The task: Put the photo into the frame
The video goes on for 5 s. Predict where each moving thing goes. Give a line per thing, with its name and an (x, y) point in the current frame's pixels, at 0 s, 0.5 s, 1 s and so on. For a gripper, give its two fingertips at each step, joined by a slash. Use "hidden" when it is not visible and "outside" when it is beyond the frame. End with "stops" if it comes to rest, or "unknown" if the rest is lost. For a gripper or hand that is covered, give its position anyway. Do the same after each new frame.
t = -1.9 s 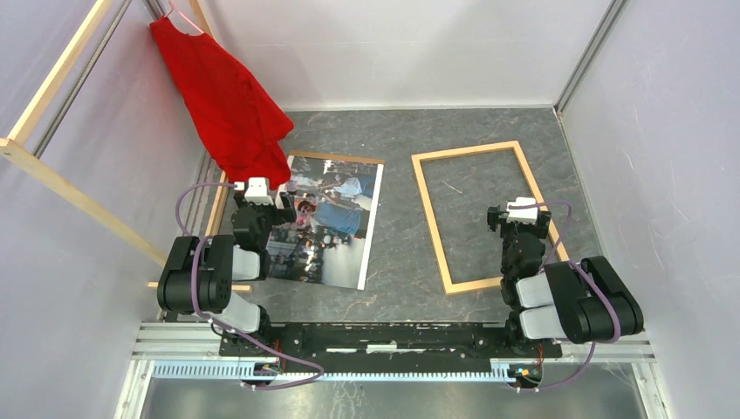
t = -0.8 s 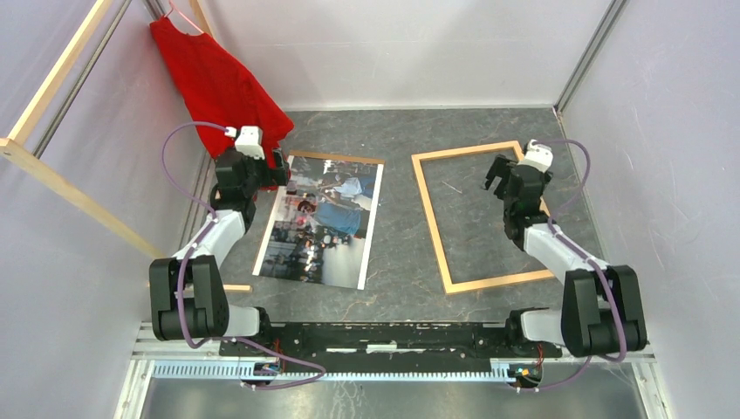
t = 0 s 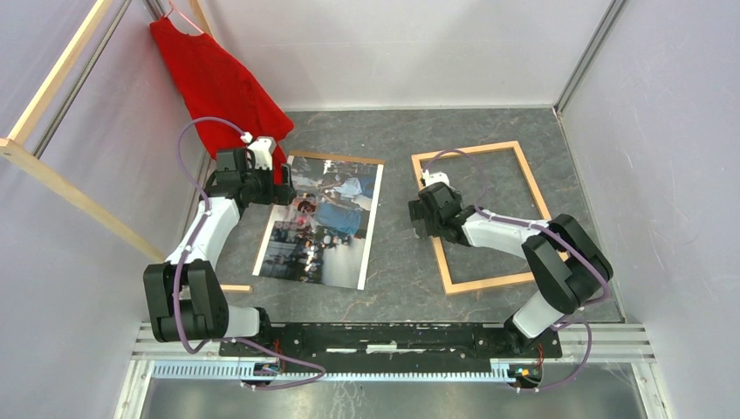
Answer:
wooden picture frame: (486, 213) (480, 213) (459, 207) (430, 199) (394, 191) (386, 187) (397, 183) (412, 180) (428, 179) (443, 179) (445, 194)
robot's left gripper: (268, 191)/(295, 194) (293, 202)/(319, 210) (299, 208)/(323, 217) (302, 207)/(325, 216) (304, 193)/(328, 202) (311, 170)/(336, 180) (347, 144)/(374, 156) (368, 133)/(394, 146) (377, 130)/(403, 143) (354, 178)/(376, 196) (358, 186)/(378, 206)
robot's right gripper: (420, 228)/(449, 221) (419, 228)/(433, 225) (411, 223)/(417, 222) (380, 202)/(386, 202) (358, 182)/(362, 184) (357, 166)/(359, 169) (379, 154)/(389, 164) (401, 142)/(416, 145) (423, 151)/(435, 151) (461, 149)/(470, 149) (487, 174)/(496, 175)

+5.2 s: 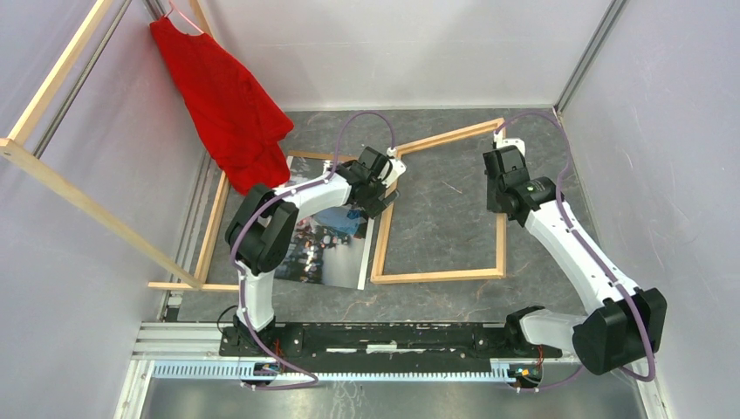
red shirt on hanger: (224, 104) (224, 104) (224, 104) (224, 104) (224, 104) (224, 104) (222, 104) (216, 100) (211, 97) (220, 104) (221, 105)
robot's left gripper: (356, 188)/(375, 209) (358, 186)/(377, 207) (356, 184)/(374, 206) (358, 183)/(374, 207) (368, 189)/(383, 214) (372, 190)/(386, 216) (272, 155)/(298, 171) (243, 160)/(269, 175) (235, 181)/(262, 198) (236, 212)/(260, 231) (243, 209)/(266, 227)
robot's right gripper: (497, 202)/(505, 202) (499, 211)/(506, 211) (496, 212)/(503, 212) (494, 214)/(501, 214) (481, 205)/(508, 205) (473, 196)/(499, 198) (382, 207)/(407, 203) (364, 221)/(388, 218) (365, 224)/(388, 222) (361, 232)/(382, 231) (354, 234)/(374, 235)

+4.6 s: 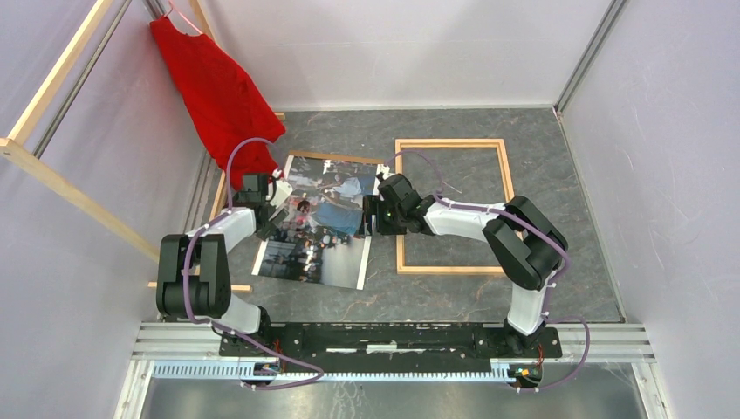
clear plastic sheet: (321, 219) (322, 220) (323, 220) (322, 219) (323, 218) (346, 214) (417, 196) (439, 200) (446, 201) (445, 207) (442, 207)
robot's left gripper: (236, 212)/(260, 230) (243, 209)/(266, 228) (243, 211)/(266, 230) (243, 211)/(266, 230) (244, 211)/(267, 230) (249, 211)/(271, 232) (303, 189)/(322, 213) (356, 187)/(373, 211) (368, 185)/(384, 208) (361, 186)/(378, 209) (368, 182)/(386, 205)
robot's right gripper: (360, 233)/(382, 232) (354, 234)/(374, 235) (354, 237)/(375, 239) (348, 231)/(368, 232) (335, 228)/(349, 232) (364, 211)/(364, 211) (453, 196)/(453, 196) (487, 208)/(487, 208) (494, 205)/(494, 205) (487, 216)/(487, 216) (478, 217)/(478, 217)

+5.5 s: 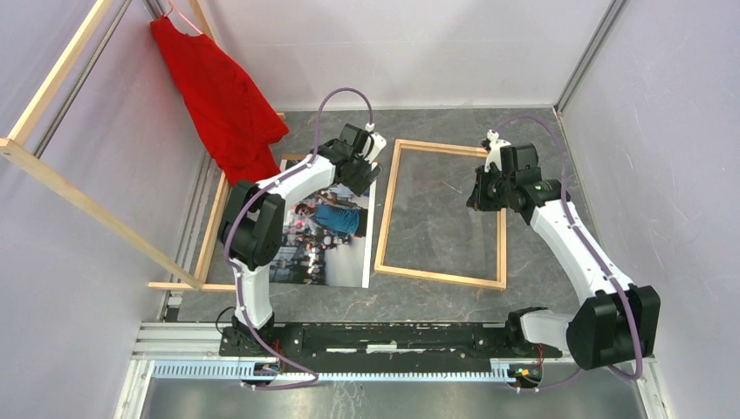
clear plastic sheet: (438, 203) (438, 203) (439, 203) (440, 198) (440, 189) (440, 180) (435, 178) (424, 189) (428, 209) (436, 213) (438, 211)
robot's left gripper: (339, 170)/(361, 188) (339, 182)/(360, 201) (345, 183)/(365, 202) (345, 183)/(365, 202) (342, 183)/(363, 202) (338, 183)/(359, 201) (335, 181)/(357, 198) (305, 162)/(331, 174) (320, 174)/(344, 188) (325, 175)/(349, 191) (329, 177)/(352, 193)
robot's right gripper: (468, 203)/(468, 203) (469, 204)/(469, 204) (464, 202)/(473, 204) (468, 209)/(468, 209) (458, 193)/(458, 193) (459, 182)/(459, 182) (457, 163)/(457, 163) (434, 182)/(434, 182) (452, 222)/(452, 222) (462, 228)/(462, 228) (467, 222)/(467, 222)

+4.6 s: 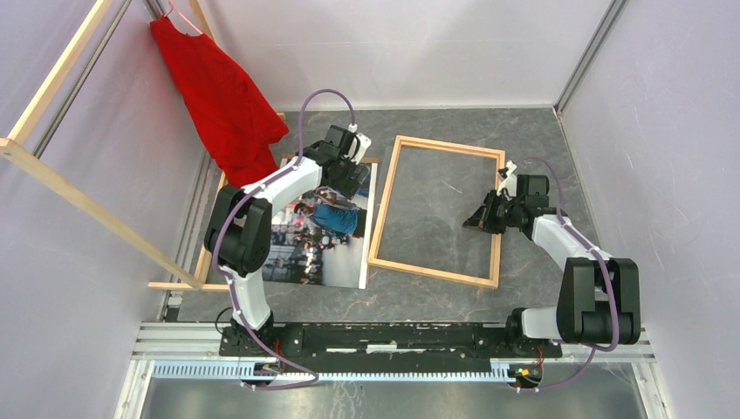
robot's left gripper: (326, 176)/(350, 191) (329, 177)/(353, 193) (329, 177)/(353, 193) (331, 177)/(353, 194) (340, 184)/(362, 202) (343, 185)/(364, 204) (343, 186)/(364, 204) (346, 188)/(366, 207) (349, 186)/(369, 205) (352, 186)/(372, 205) (355, 186)/(375, 205)
robot's right gripper: (464, 224)/(464, 224) (468, 221)/(468, 221) (471, 221)/(471, 221) (472, 218)/(472, 218) (471, 214)/(471, 214) (472, 214)/(472, 214) (472, 219)/(472, 219) (472, 217)/(472, 217) (472, 213)/(472, 213) (471, 207)/(471, 207) (472, 203)/(472, 203)

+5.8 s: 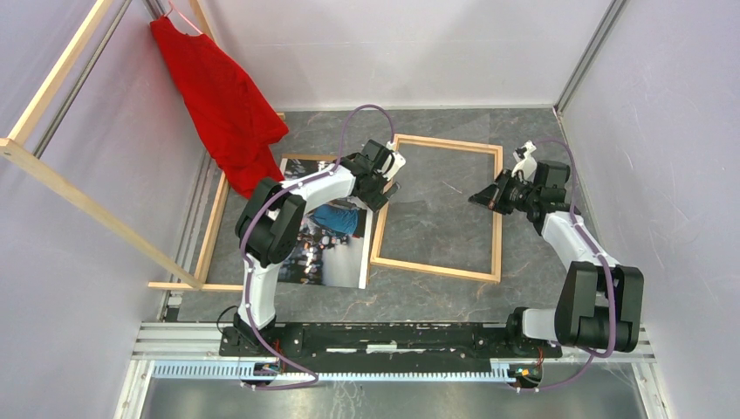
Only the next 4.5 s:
robot's right gripper: (470, 198)/(470, 198) (470, 202)/(470, 202) (468, 206)/(479, 211) (472, 200)/(474, 200) (468, 193)/(468, 193) (466, 190)/(466, 190) (465, 190)/(465, 190) (465, 192)/(465, 192) (463, 185)/(463, 185) (462, 185)/(462, 185)

